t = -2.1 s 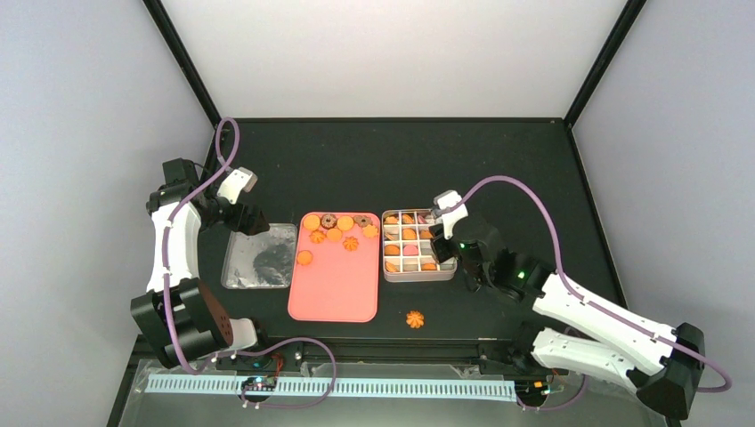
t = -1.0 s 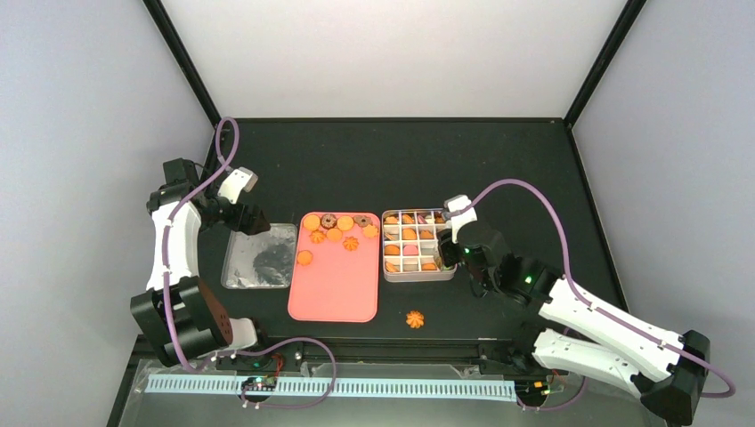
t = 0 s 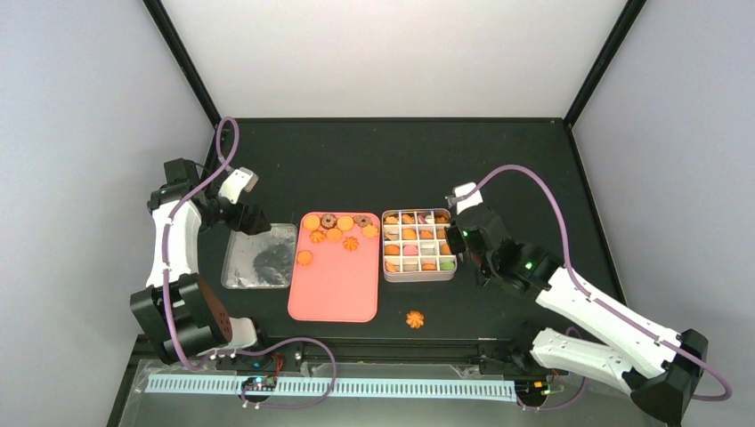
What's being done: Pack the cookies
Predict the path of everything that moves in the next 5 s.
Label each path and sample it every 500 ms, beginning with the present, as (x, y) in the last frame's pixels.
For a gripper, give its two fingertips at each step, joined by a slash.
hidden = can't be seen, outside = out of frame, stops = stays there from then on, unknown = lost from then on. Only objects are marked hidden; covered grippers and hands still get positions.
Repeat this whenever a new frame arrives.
tin lid with rabbit picture: (260, 256) (260, 256) (260, 256) (260, 256) (260, 256) (260, 256) (259, 256) (252, 254) (256, 267) (278, 258) (326, 237)
metal tongs: (452, 243) (430, 241) (361, 250) (351, 257) (346, 254) (345, 252) (344, 251) (346, 251) (352, 251) (361, 252) (362, 252)
pink tray: (335, 267) (335, 267) (335, 267) (335, 267) (335, 267) (335, 267) (335, 267) (337, 267) (346, 268) (356, 268) (356, 268)
left gripper: (263, 232)/(270, 225) (262, 234)/(270, 227) (260, 244)/(267, 237) (250, 253)/(256, 247) (243, 249)/(248, 244) (237, 244)/(242, 239) (230, 240)/(234, 236) (220, 238)/(225, 232) (236, 230)/(243, 227) (264, 220)/(271, 215) (285, 223)/(294, 216)
right gripper: (448, 243)/(458, 245) (424, 241)/(434, 241) (353, 241)/(363, 237) (334, 241)/(349, 235) (330, 227)/(346, 223) (339, 218)/(349, 228) (346, 211)/(356, 225) (347, 213)/(358, 226) (349, 211)/(359, 225) (346, 222)/(356, 234) (330, 237)/(351, 248)

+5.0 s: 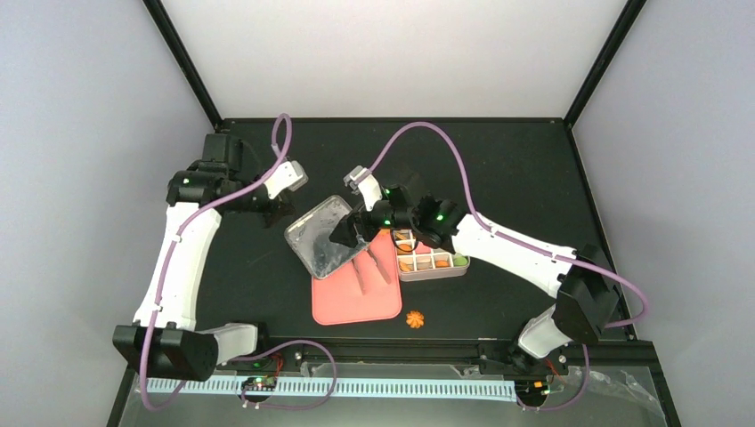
left gripper: (283, 221)/(293, 213) (296, 230)/(304, 225) (300, 216)/(307, 212) (300, 219)/(308, 215) (294, 216)/(302, 212) (296, 226)/(304, 221) (301, 223)/(308, 218) (299, 219)/(306, 215) (296, 212)/(305, 209) (308, 216)/(319, 213) (309, 243)/(322, 240)
right gripper: (330, 237)/(350, 248) (337, 238)/(358, 249) (350, 239)/(372, 252) (352, 240)/(373, 252) (354, 241)/(373, 253) (354, 241)/(373, 253) (354, 241)/(373, 252) (354, 240)/(373, 252) (354, 239)/(373, 252) (357, 241)/(376, 252) (360, 243)/(379, 253)

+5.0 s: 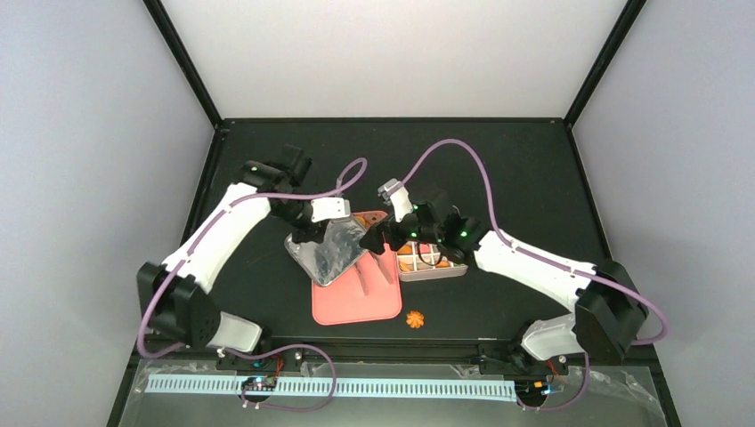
tin lid with rabbit picture: (327, 249) (329, 244) (329, 242) (328, 241) (327, 234) (347, 195) (416, 161) (434, 195) (433, 213) (433, 229) (433, 229)
left gripper: (309, 243)/(322, 239) (294, 257)/(304, 249) (294, 264)/(304, 255) (295, 264)/(306, 255) (295, 259)/(305, 248) (280, 228)/(289, 217) (244, 206)/(253, 193) (255, 217)/(266, 204) (272, 222)/(284, 211) (291, 228)/(304, 219) (325, 242)/(336, 232)
right gripper: (360, 243)/(379, 254) (352, 220)/(364, 229) (351, 217)/(363, 227) (349, 221)/(360, 230) (339, 227)/(345, 231) (367, 199)/(372, 204) (425, 184)/(431, 191) (415, 213)/(424, 218) (406, 226)/(415, 233) (401, 235)/(411, 243) (424, 215)/(431, 225)

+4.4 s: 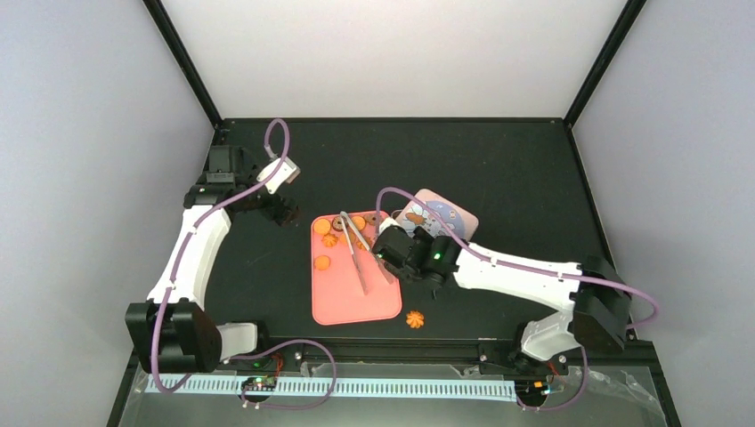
left gripper: (287, 226)/(300, 217) (320, 240)/(332, 230) (353, 254)/(364, 244) (369, 257)/(380, 246) (379, 253)/(390, 241) (383, 248)/(395, 236) (382, 249)/(394, 237) (382, 247)/(395, 234) (383, 244)/(396, 231) (378, 242)/(391, 230) (368, 242)/(380, 230)
right gripper: (398, 238)/(408, 245) (421, 218)/(428, 227) (444, 198)/(448, 209) (449, 205)/(448, 215) (451, 225)/(448, 236) (455, 223)/(452, 233) (452, 223)/(449, 233) (451, 233)/(447, 243) (451, 236)/(448, 246) (451, 228)/(447, 239) (441, 233)/(438, 244)

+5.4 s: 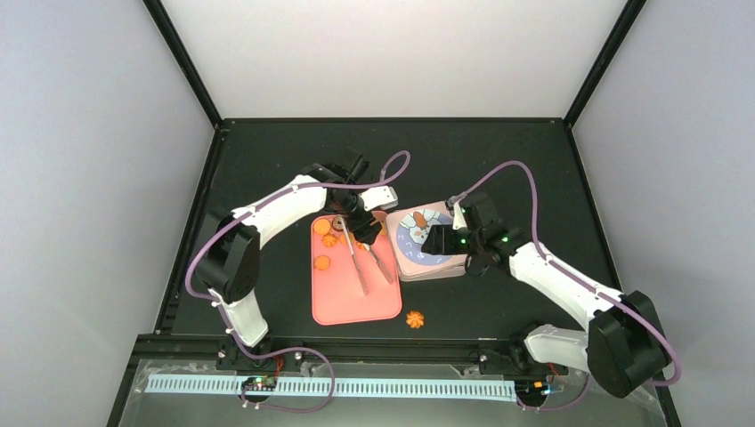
left gripper: (369, 244)/(381, 231) (368, 246)/(380, 234) (369, 246)/(381, 233) (370, 245)/(382, 232) (384, 235)/(396, 222) (388, 226)/(401, 214) (388, 220)/(401, 208) (385, 215)/(398, 203) (374, 229)/(387, 216) stops
right gripper: (426, 241)/(422, 251) (429, 235)/(426, 245) (435, 236)/(432, 247) (441, 237)/(438, 248) (447, 241)/(444, 252) (447, 246)/(445, 256) (446, 246)/(443, 257) (446, 243)/(442, 254) (450, 245)/(446, 255) (444, 246)/(439, 257) (443, 246)/(439, 257)

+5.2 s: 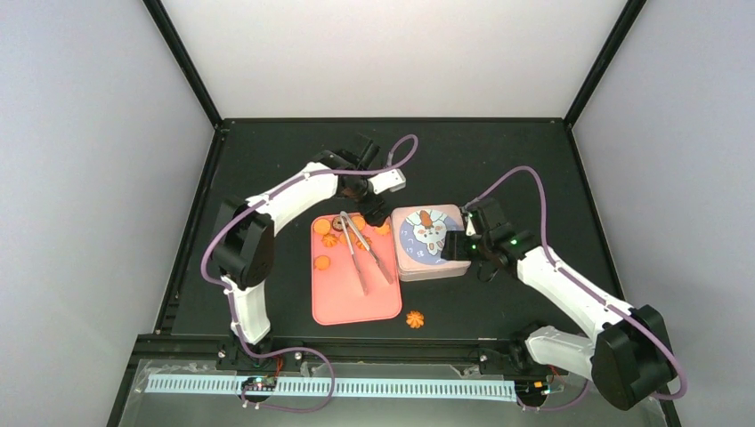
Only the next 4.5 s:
left gripper: (379, 228)/(392, 215) (391, 230)/(403, 216) (391, 245)/(404, 230) (392, 243)/(405, 229) (398, 236)/(411, 222) (394, 238)/(407, 224) (387, 243)/(400, 229) (383, 239)/(396, 225) (379, 235)/(391, 222) (375, 231)/(387, 218)
right gripper: (445, 245)/(441, 257) (442, 231)/(438, 242) (440, 243)/(436, 254) (439, 239)/(435, 250) (438, 229)/(434, 239) (435, 233)/(431, 243) (431, 240)/(427, 251) (425, 242)/(421, 253) (418, 244)/(416, 255) (412, 245)/(410, 257)

